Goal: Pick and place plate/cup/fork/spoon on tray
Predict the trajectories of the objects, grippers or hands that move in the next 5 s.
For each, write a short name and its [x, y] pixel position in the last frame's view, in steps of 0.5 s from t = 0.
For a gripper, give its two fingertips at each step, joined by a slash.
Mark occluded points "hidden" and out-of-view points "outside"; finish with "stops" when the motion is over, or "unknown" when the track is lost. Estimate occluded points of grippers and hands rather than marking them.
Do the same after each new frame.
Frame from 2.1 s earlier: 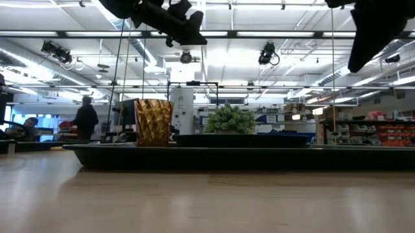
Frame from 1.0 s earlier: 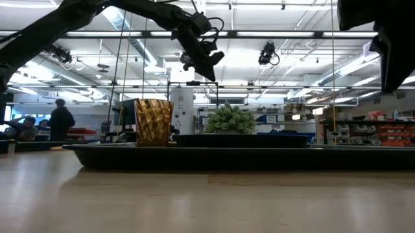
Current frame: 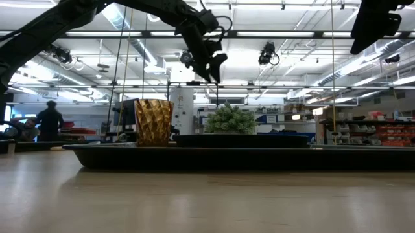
robot's left gripper: [209, 81]/[218, 81] [166, 101]/[174, 102] [137, 104]/[146, 106] [116, 101]/[124, 106] [92, 121]/[103, 124] [93, 134]/[102, 137] [90, 137]/[98, 140] [91, 137]/[98, 140] [93, 135]/[101, 138] stops
robot's right gripper: [355, 38]/[354, 54] [341, 37]/[341, 51] [349, 66]/[346, 80] [356, 65]/[345, 78] [387, 58]/[370, 77] outside/[394, 72] outside/[412, 67] outside [378, 34]/[362, 51] [395, 67]/[380, 75] outside/[394, 59]

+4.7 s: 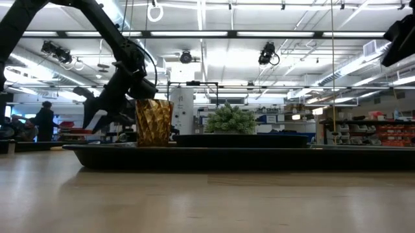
robot's left gripper: [84, 128]/[92, 133] [92, 133]/[100, 137] [94, 133]/[102, 137] [92, 132]/[100, 136] [93, 131]/[101, 136] [98, 132]/[105, 136] [107, 111]/[113, 115] [55, 132]/[64, 136] [56, 140]/[65, 143] [72, 131]/[81, 132] [44, 144]/[56, 145]
robot's right gripper: [405, 54]/[386, 66] outside/[399, 61] outside/[398, 60] outside/[399, 57] outside/[400, 50] outside outside outside outside outside outside/[408, 27]

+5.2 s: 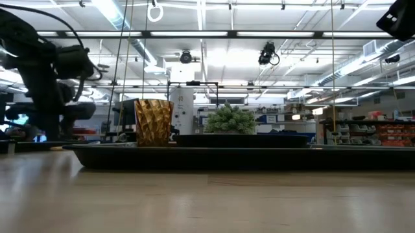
robot's left gripper: [60, 137]/[72, 137] [56, 139]/[72, 140] [68, 142]/[82, 144] [62, 147]/[77, 150] [63, 153]/[79, 155] [65, 152]/[79, 153] [73, 151]/[74, 151] [86, 147]/[86, 147] [90, 137]/[90, 137] [88, 130]/[98, 130] [77, 145]/[98, 146]
robot's right gripper: outside/[404, 30] outside/[396, 35] outside/[391, 41] outside/[394, 41] outside/[395, 41] outside/[391, 42] outside/[404, 47] outside/[398, 31] outside/[395, 27] outside/[392, 27] outside/[396, 28]

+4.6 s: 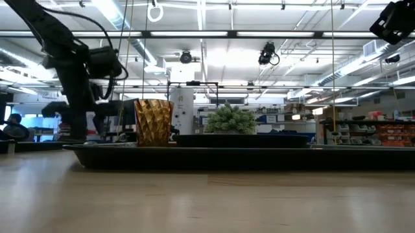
spoon with wooden handle: hidden hidden hidden hidden [81, 151] [80, 151] [79, 150] [78, 150] [79, 141] [80, 126] [73, 132]
large dark tray: [246, 157] [246, 157] [246, 157] [246, 157] [247, 157] [249, 157] [250, 157] [252, 157] [254, 157] [256, 158] [258, 158]
gold textured cup: [154, 124] [154, 124] [154, 124] [154, 124] [156, 123] [158, 123] [159, 123] [160, 123] [162, 123] [164, 123] [166, 123]
black plate: [241, 142] [241, 142] [241, 142] [241, 142] [241, 142] [243, 142] [244, 142] [246, 142] [248, 142] [251, 142] [253, 142]
robot's left gripper: [88, 135]/[102, 134] [79, 147]/[100, 147] [93, 150]/[109, 148] [90, 152]/[99, 152] [91, 154]/[96, 155] [95, 155]/[101, 155] [95, 155]/[101, 155] [98, 155]/[104, 155] [105, 151]/[111, 150] [104, 137]/[110, 137] [109, 101]/[115, 98]
robot's right gripper: outside/[392, 28] outside/[396, 28] [384, 12]/[369, 34] [384, 26]/[374, 46] [368, 33]/[362, 51] outside outside outside outside/[372, 3] outside outside

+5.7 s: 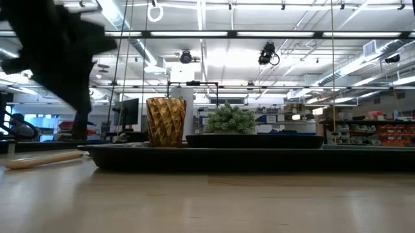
spoon with wooden handle: [55, 158] [85, 159] [91, 158] [85, 157] [66, 155] [51, 154] stops
large dark tray: [260, 158] [262, 158] [269, 159] [270, 159] [276, 159] [281, 159] stops
gold textured cup: [166, 123] [167, 123] [171, 123] [172, 123] [176, 123] stops
black plate: [255, 142] [256, 142] [262, 142] [263, 142] [268, 142] [272, 142] stops
robot's left gripper: [83, 113]/[88, 112] [80, 151]/[101, 149] [94, 150]/[116, 145] [94, 161]/[114, 161] [98, 161]/[100, 161] [75, 95]/[75, 95] [79, 84]/[79, 84] [80, 96]/[81, 96] [95, 93]/[96, 93] [104, 93]/[104, 93] [104, 94]/[104, 94]

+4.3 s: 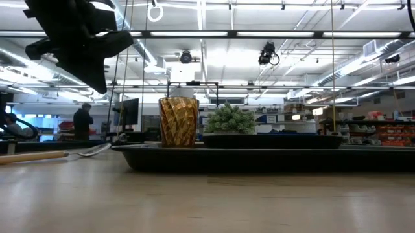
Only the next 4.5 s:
spoon with wooden handle: [51, 155] [51, 155] [51, 155] [51, 155] [51, 155] [51, 155] [51, 155] [53, 155] [62, 120] [122, 117]
robot's left gripper: [103, 92]/[103, 92] [102, 94]/[102, 94] [123, 88]/[123, 88] [128, 57]/[128, 57] [66, 109]/[73, 109] [59, 128]/[84, 135] [58, 161]/[79, 165] [70, 163]/[73, 164] [72, 132]/[74, 133] [162, 99]/[165, 96]

